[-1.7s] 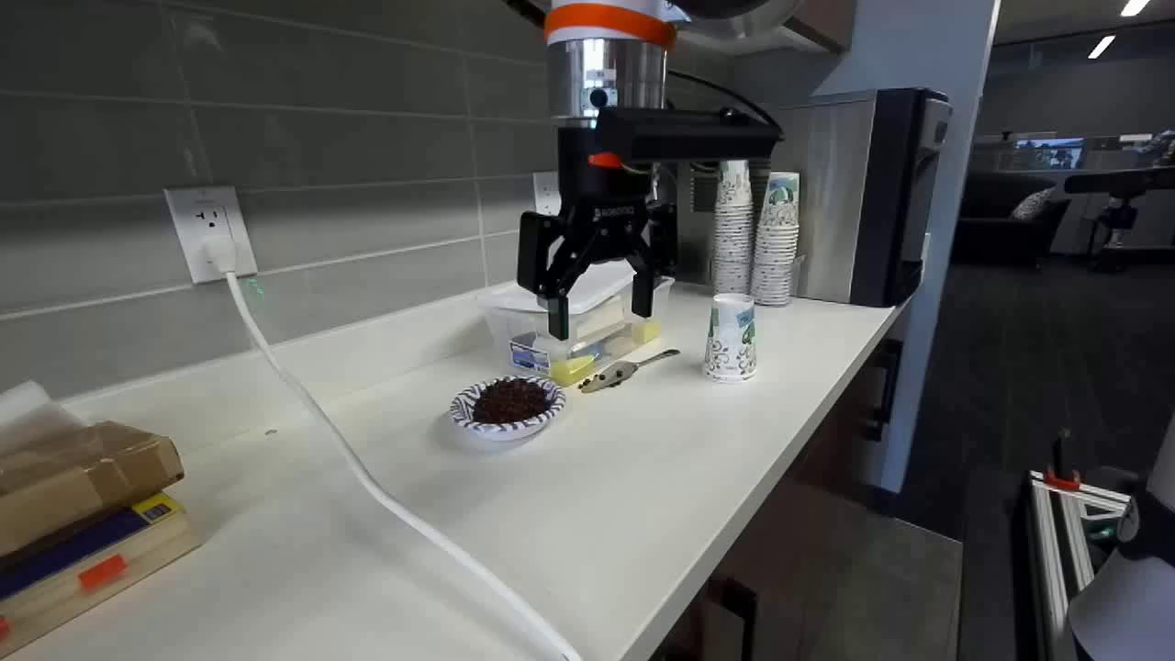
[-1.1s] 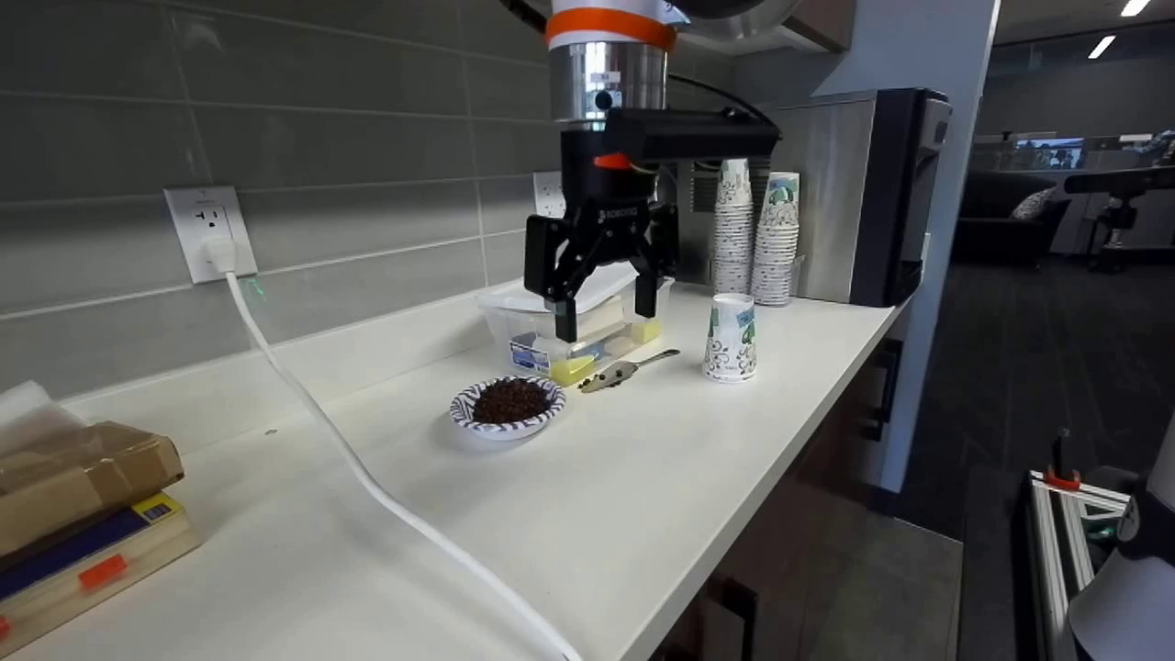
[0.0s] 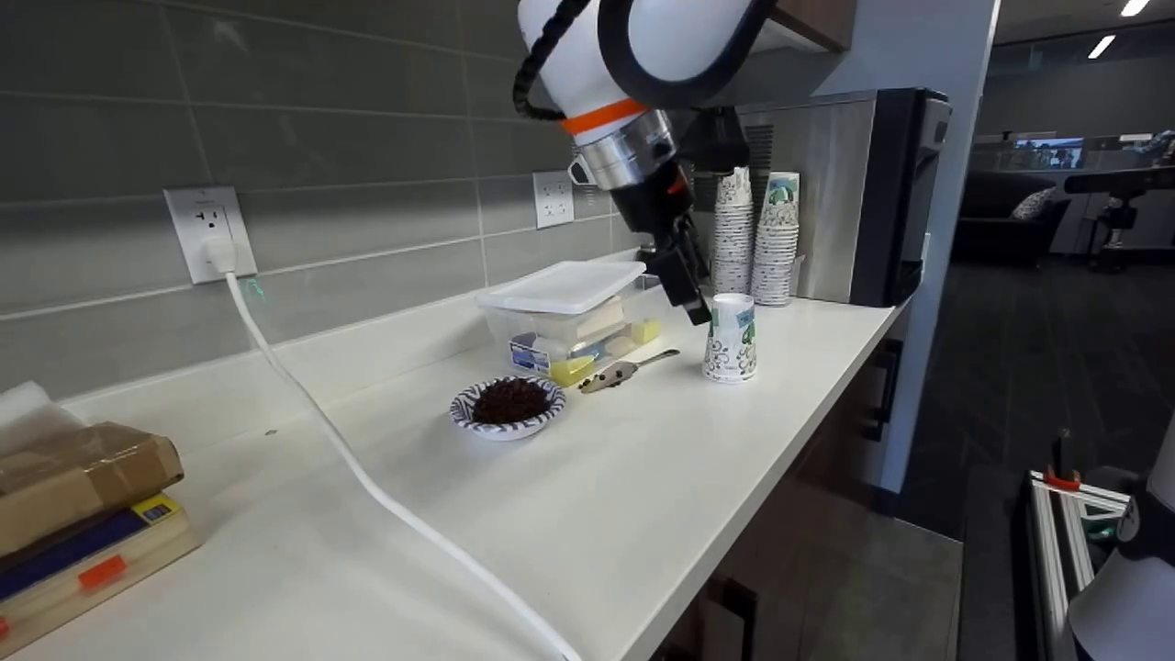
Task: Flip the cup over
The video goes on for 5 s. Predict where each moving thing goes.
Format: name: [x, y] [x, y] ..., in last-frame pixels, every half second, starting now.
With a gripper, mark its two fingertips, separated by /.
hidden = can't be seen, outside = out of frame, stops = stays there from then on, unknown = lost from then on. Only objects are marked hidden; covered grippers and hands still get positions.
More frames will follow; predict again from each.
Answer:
patterned paper cup: [731, 338] [731, 338] [731, 338] [731, 338] [731, 338] [731, 338] [736, 339] [749, 341] [758, 341] [766, 337] [769, 334]
gripper: [702, 277]/[702, 317] [690, 291]/[711, 332] [684, 326]/[710, 367] [691, 354]/[717, 393] [686, 360]/[712, 395] [697, 341]/[727, 371] [713, 329]/[749, 355] [731, 335]/[768, 362] [741, 337]/[776, 366] [752, 339]/[779, 363] [758, 344]/[773, 357]

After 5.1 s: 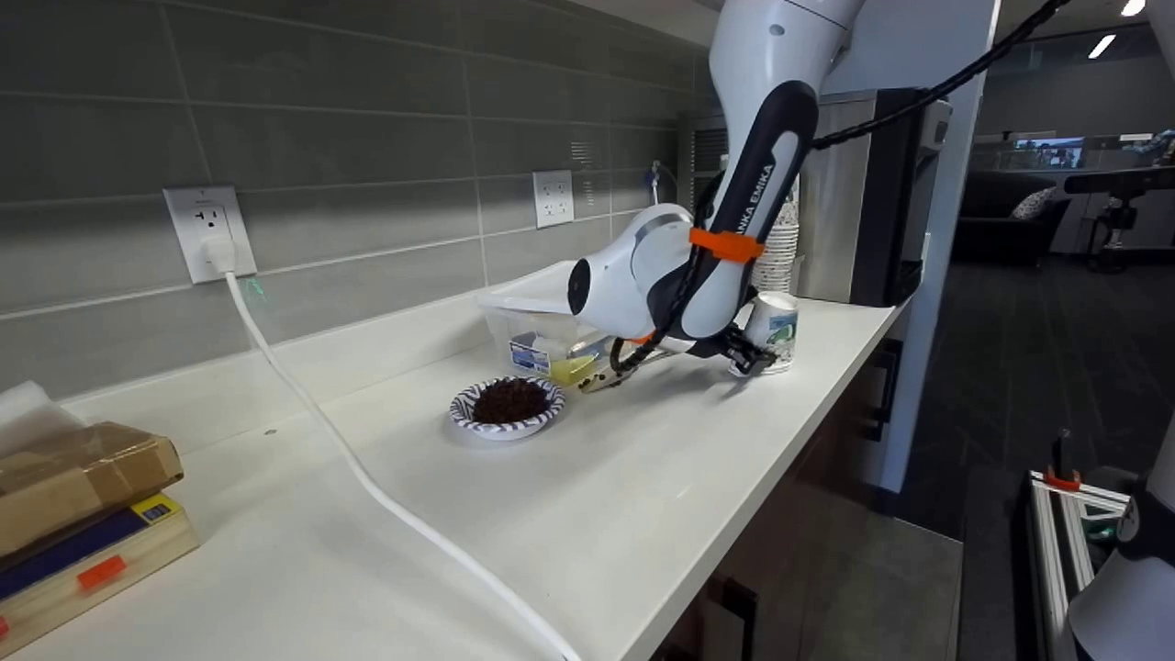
patterned paper cup: [767, 334] [756, 328] [743, 321] [736, 316] [735, 310] [743, 297] [751, 284] [758, 277] [764, 281] [767, 283] hidden
gripper: [758, 346]/[770, 358] [744, 346]/[750, 356] [725, 337]/[727, 344] [714, 324]/[714, 332] [713, 315]/[710, 323] [700, 302]/[695, 309] [707, 270]/[702, 277] [742, 263]/[734, 269] [747, 261]/[738, 266] [752, 268]/[743, 272] [754, 269]/[744, 272]

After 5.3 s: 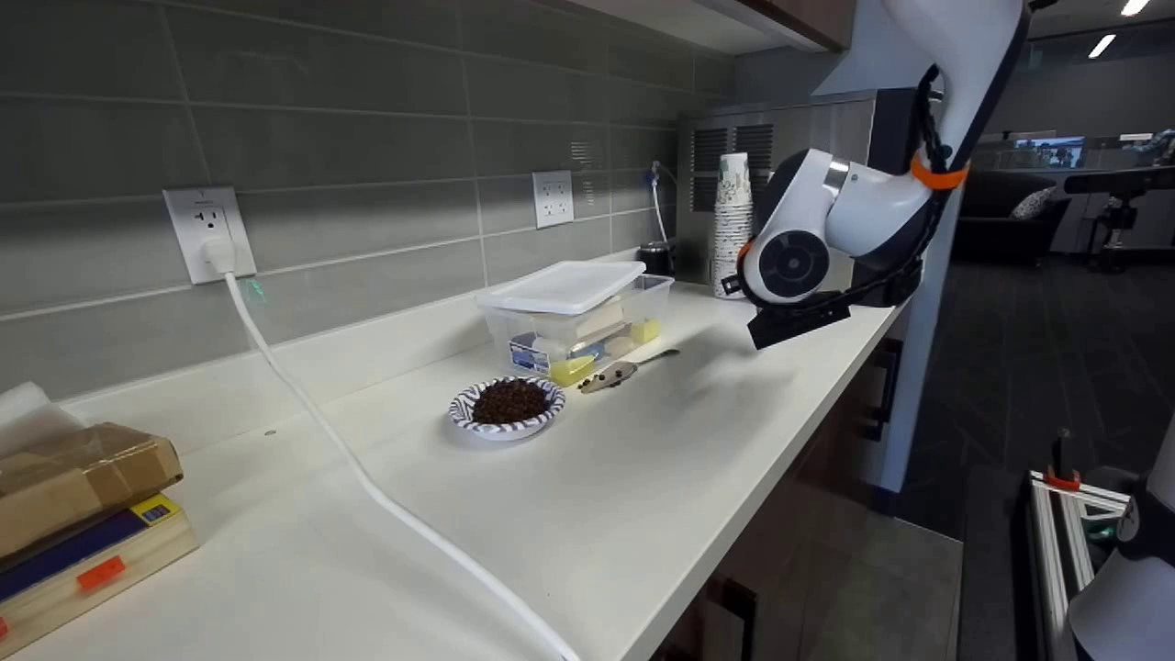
gripper: [759, 272]/[749, 276] [758, 274]/[748, 278] [760, 277]/[751, 281] [742, 271]/[733, 274] [734, 272]/[725, 275] [722, 275]/[713, 277] [704, 279]/[695, 282] [700, 276]/[686, 279] [718, 277]/[678, 286] [723, 277]/[677, 287] [731, 274]/[684, 281]

